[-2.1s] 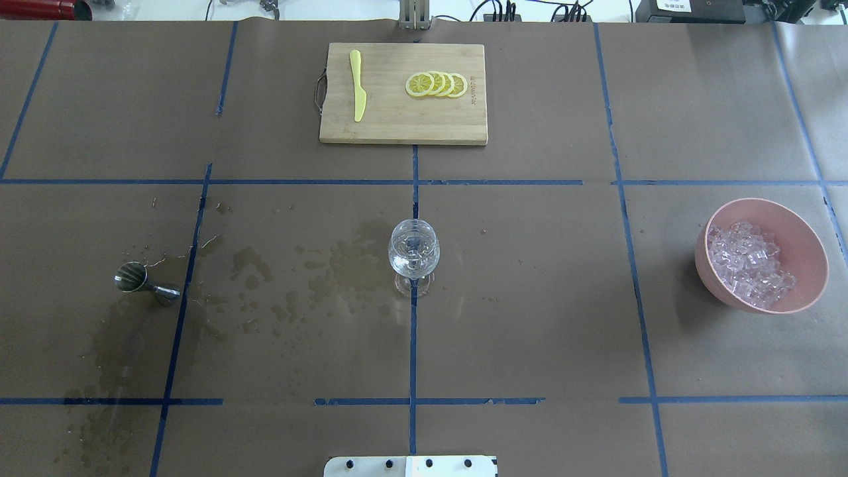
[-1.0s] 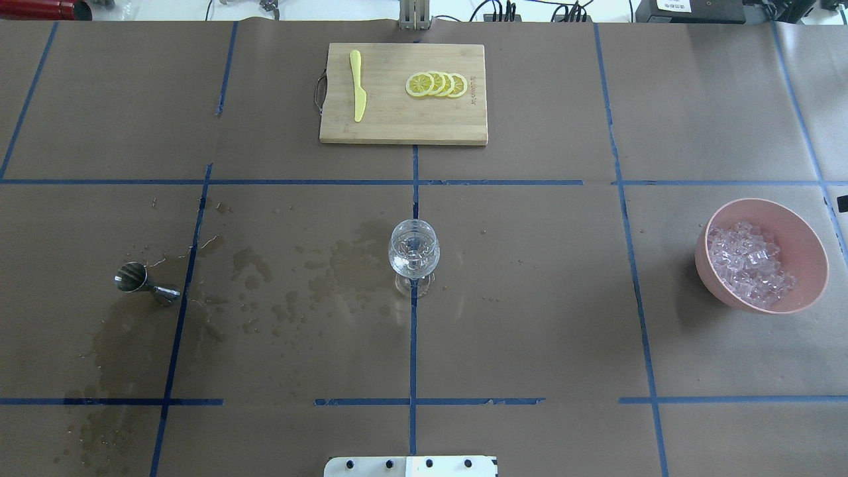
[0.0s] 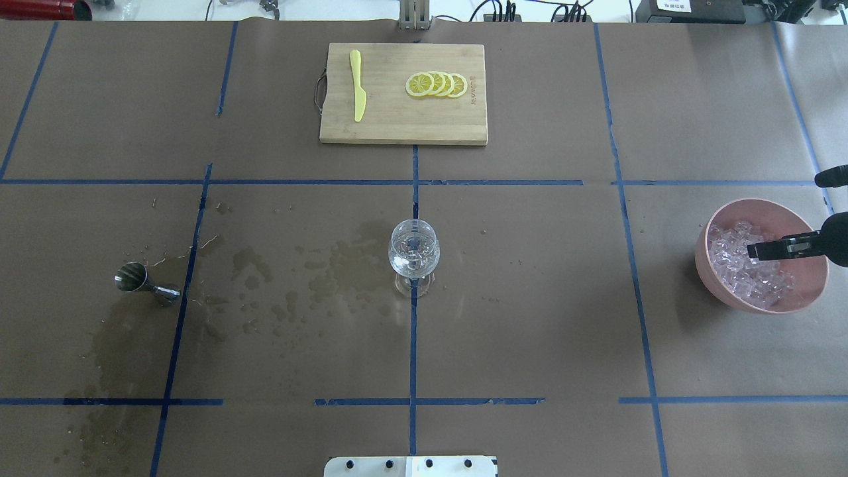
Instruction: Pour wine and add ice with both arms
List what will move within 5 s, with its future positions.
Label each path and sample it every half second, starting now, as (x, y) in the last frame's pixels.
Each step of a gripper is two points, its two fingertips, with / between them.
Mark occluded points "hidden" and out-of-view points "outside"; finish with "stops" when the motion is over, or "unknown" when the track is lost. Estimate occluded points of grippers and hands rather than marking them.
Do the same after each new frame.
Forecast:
clear ice cube: (750, 261) (750, 261) (750, 261) (749, 256) (748, 244) (751, 230) (753, 227) (741, 214) (723, 196) (639, 189) (555, 181)
robot's right gripper: (748, 252)/(786, 246) (741, 261)/(772, 255) (742, 266)/(767, 260) (745, 265)/(762, 261) (741, 254)/(754, 251) (744, 235)/(758, 232) (747, 234)/(760, 231) (745, 229)/(759, 226) (717, 204)/(731, 201) (641, 171)/(658, 169) (542, 170)/(561, 169)

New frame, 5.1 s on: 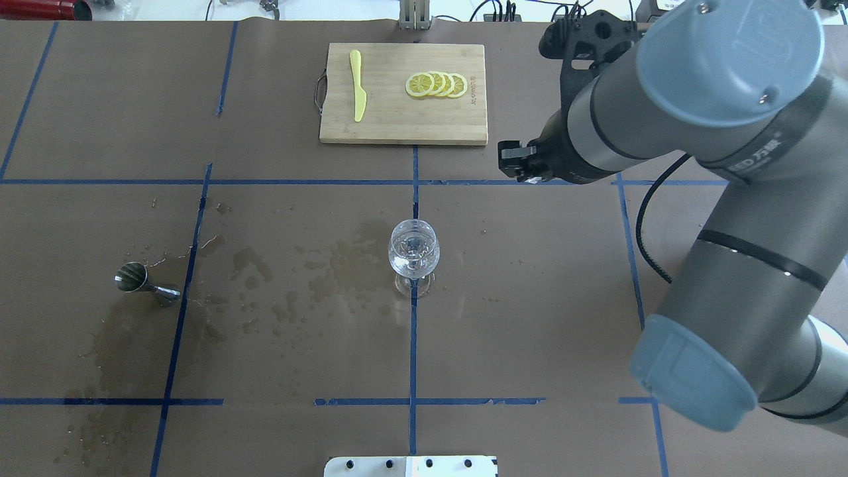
clear ice cube: (531, 179) hidden hidden hidden hidden hidden hidden hidden (413, 246) stops
robot's right gripper: (520, 176)/(539, 175) (440, 197)/(459, 198) (404, 223)/(423, 223) (398, 232)/(417, 232) (401, 240)/(420, 240) (402, 241)/(421, 241) (393, 242)/(430, 240) (394, 240)/(437, 239) (445, 207)/(514, 202) (586, 158)/(652, 141) (754, 152)/(811, 128)

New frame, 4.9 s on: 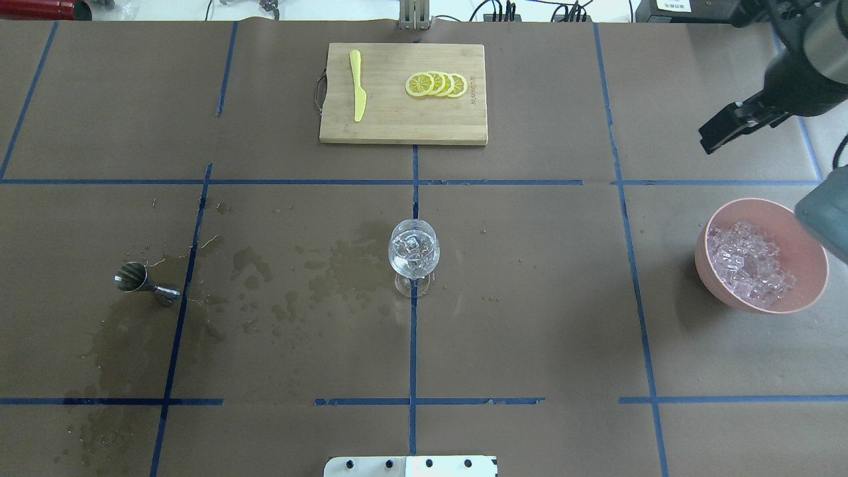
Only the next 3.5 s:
robot's right gripper: (706, 149)/(765, 125) outside outside outside outside outside outside outside

